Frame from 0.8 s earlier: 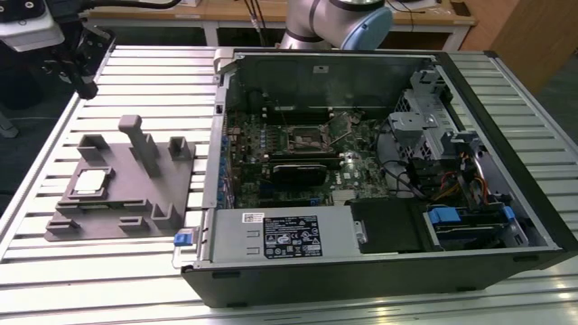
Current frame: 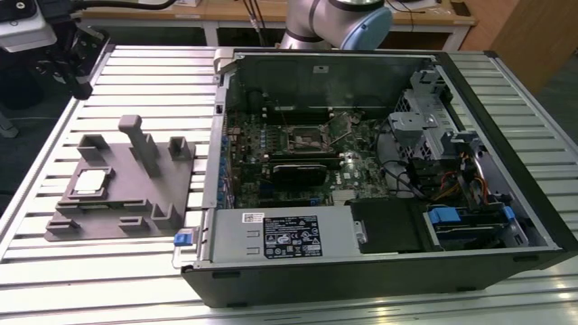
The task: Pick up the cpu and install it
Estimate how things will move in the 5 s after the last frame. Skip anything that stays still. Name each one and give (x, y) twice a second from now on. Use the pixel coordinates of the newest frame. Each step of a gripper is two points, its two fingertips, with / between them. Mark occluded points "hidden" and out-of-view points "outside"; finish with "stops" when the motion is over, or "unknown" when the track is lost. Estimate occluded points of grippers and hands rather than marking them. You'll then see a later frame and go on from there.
gripper: (92, 105)/(92, 105) (89, 105)/(88, 105) (86, 105)/(85, 105) (82, 105)/(82, 105) (79, 106)/(79, 106) (75, 106)/(75, 106) (72, 106)/(72, 106) (67, 106)/(66, 106) (62, 106)/(62, 106) (53, 107)/(53, 107) (54, 107)/(45, 107)

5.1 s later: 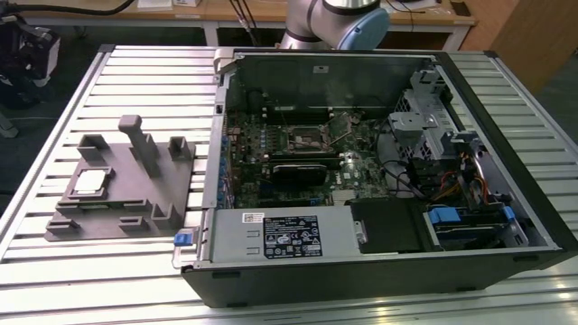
gripper: (55, 108)/(45, 107) (62, 110)/(36, 109) (67, 113)/(28, 112) (67, 117)/(27, 117) (70, 121)/(30, 120) (71, 123)/(32, 122) (72, 125)/(33, 124) (73, 126)/(34, 126) (74, 128)/(36, 127) stops

